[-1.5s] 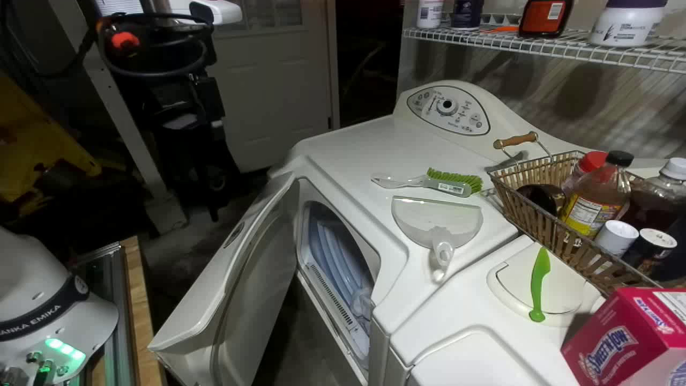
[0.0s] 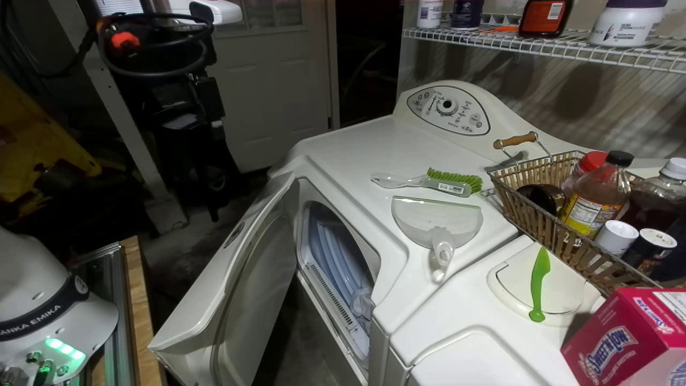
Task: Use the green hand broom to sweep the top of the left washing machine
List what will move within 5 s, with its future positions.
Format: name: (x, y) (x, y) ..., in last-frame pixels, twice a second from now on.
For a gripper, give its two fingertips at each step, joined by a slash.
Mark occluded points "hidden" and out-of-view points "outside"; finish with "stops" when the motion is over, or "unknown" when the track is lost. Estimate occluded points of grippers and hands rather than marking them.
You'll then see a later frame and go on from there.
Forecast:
green-bristled hand broom: (435, 182) (435, 182) (435, 182) (435, 182) (435, 182) (435, 182) (435, 182) (435, 182) (436, 182) (439, 179) (417, 151)
gripper: (221, 139)/(209, 125) (221, 138)/(209, 125) (259, 107)/(246, 92) (317, 114)/(315, 98) (357, 133)/(361, 118) (366, 140)/(370, 127) (376, 159)/(382, 145) (387, 182)/(394, 167) (392, 188)/(397, 180) (389, 181)/(392, 178) (368, 157)/(370, 156)

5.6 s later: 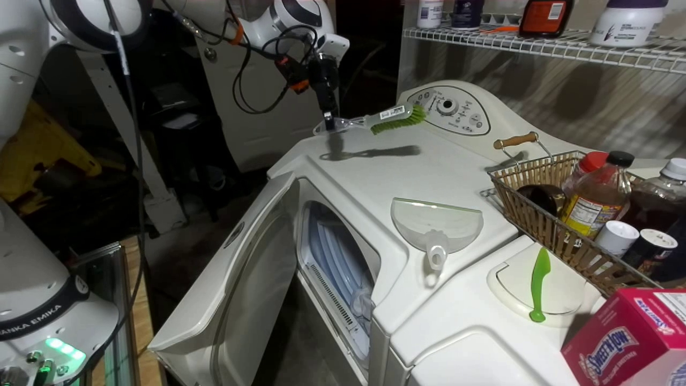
green-bristled hand broom: (378, 120) (378, 120) (361, 116) (346, 110) (336, 107) (331, 109) (328, 119) (332, 122) (337, 124) (342, 126) (346, 130)
gripper: (333, 129)/(335, 132) (335, 128)/(337, 132) (330, 119)/(330, 123) (324, 105)/(322, 110) (332, 100)/(328, 105) (329, 103)/(325, 108) (324, 110)/(320, 114) (327, 114)/(323, 119) (334, 117)/(330, 121) (336, 119)/(333, 123) (336, 123)/(333, 128)

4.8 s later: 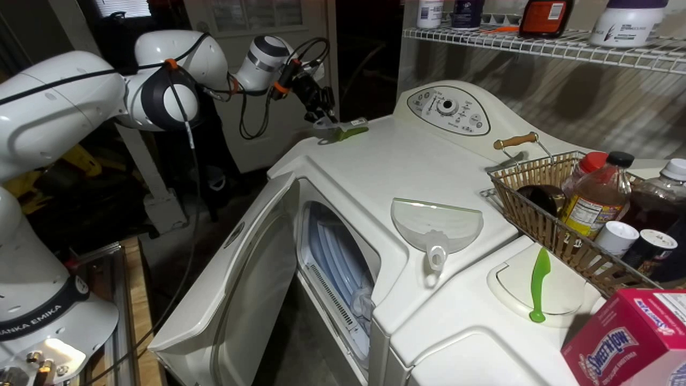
green-bristled hand broom: (344, 129) (349, 129) (338, 105) (323, 111) (319, 114) (317, 119) (320, 118) (322, 124) (324, 129) (330, 135) (334, 140)
gripper: (336, 122)/(332, 126) (337, 122)/(334, 127) (327, 99)/(323, 104) (319, 105)/(314, 109) (318, 108)/(313, 112) (324, 112)/(319, 116) (335, 116)/(330, 119) (340, 122)/(334, 124) (343, 126)/(337, 128) (348, 133)/(342, 135) (351, 145)/(345, 148)

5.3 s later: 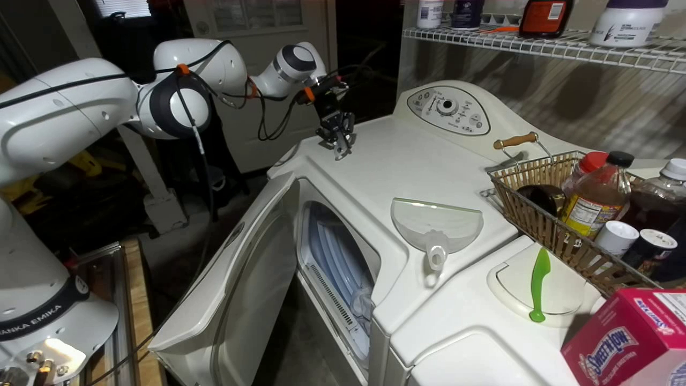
green-bristled hand broom: (337, 143) (325, 137) (318, 138) (316, 130) (313, 122) (315, 133) (315, 136) (321, 142) (330, 147) (319, 122) (317, 125)
gripper: (350, 147)/(344, 150) (325, 139)/(319, 143) (307, 135)/(302, 139) (310, 122)/(306, 127) (303, 121)/(299, 126) (304, 133)/(300, 138) (306, 137)/(302, 142) (305, 140)/(301, 145) (312, 141)/(308, 147) (302, 117)/(299, 123) (300, 123)/(296, 127)

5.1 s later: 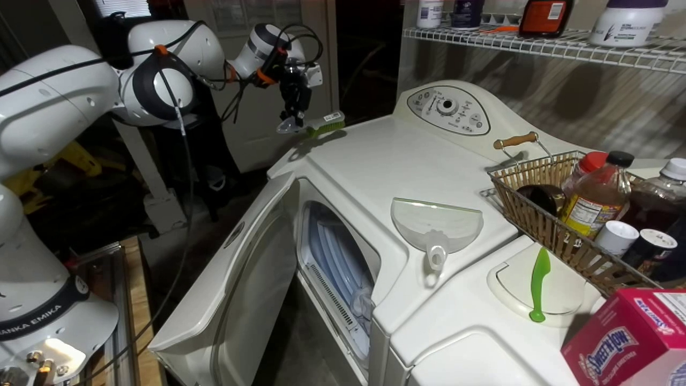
green-bristled hand broom: (317, 125) (316, 125) (322, 124) (331, 118) (337, 105) (338, 94) (335, 94) (332, 108) (345, 121) (347, 143) (348, 146)
gripper: (300, 125)/(296, 129) (300, 127)/(296, 131) (303, 129)/(301, 133) (307, 130)/(305, 134) (330, 114)/(328, 119) (345, 99)/(343, 104) (335, 99)/(332, 105) (324, 110)/(321, 115) (332, 121)/(328, 127) (327, 141)/(324, 147) (324, 141)/(322, 147)

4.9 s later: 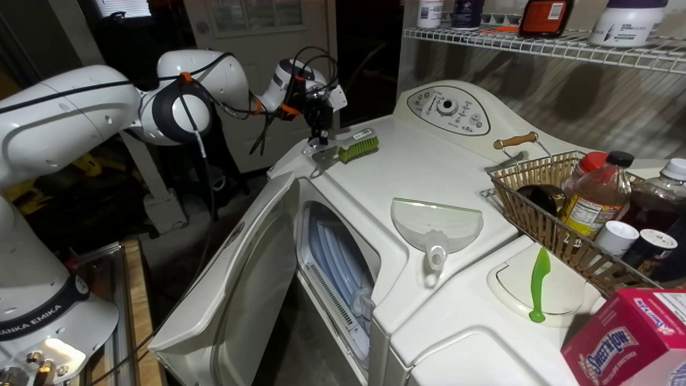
green-bristled hand broom: (347, 146) (350, 145) (347, 147) (343, 149) (343, 150) (339, 149) (333, 146) (340, 149) stops
gripper: (324, 143)/(321, 149) (323, 137)/(321, 145) (322, 137)/(320, 144) (325, 130)/(321, 141) (329, 120)/(318, 146) (328, 110)/(310, 138) (329, 109)/(308, 135) (334, 118)/(314, 143) (337, 126)/(316, 151) (336, 137)/(314, 157) (332, 132)/(309, 150)

